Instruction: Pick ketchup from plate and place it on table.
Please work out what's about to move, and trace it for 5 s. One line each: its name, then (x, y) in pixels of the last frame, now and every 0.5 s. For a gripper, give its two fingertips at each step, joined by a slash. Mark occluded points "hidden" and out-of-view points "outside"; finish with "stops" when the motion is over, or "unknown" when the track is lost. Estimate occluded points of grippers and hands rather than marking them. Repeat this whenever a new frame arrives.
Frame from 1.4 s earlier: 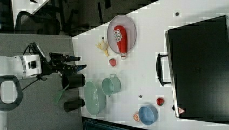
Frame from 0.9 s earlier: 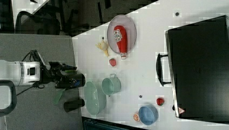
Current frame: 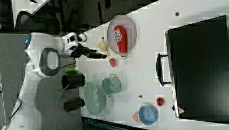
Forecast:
red ketchup bottle: (121, 41) (121, 41) (121, 41) (121, 40) (121, 40) (120, 40) (113, 41) (116, 52) (118, 63) (121, 72) (126, 75)
black robot gripper: (97, 51)/(106, 56) (105, 45)/(113, 49) (113, 38)/(120, 41) (118, 37)/(124, 40) (121, 37)/(127, 40) (121, 37)/(127, 39) (115, 38)/(120, 40) (117, 49)/(123, 52) (119, 61)/(125, 63) (119, 69)/(126, 72) (110, 66)/(119, 71)

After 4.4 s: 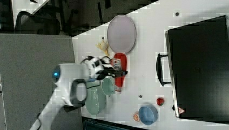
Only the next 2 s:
red ketchup bottle: (120, 71) (125, 75) (131, 78) (135, 80) (135, 80)
black robot gripper: (121, 70)/(127, 73) (112, 67)/(120, 72) (103, 64)/(113, 71) (94, 62)/(105, 72) (79, 71)/(83, 85)

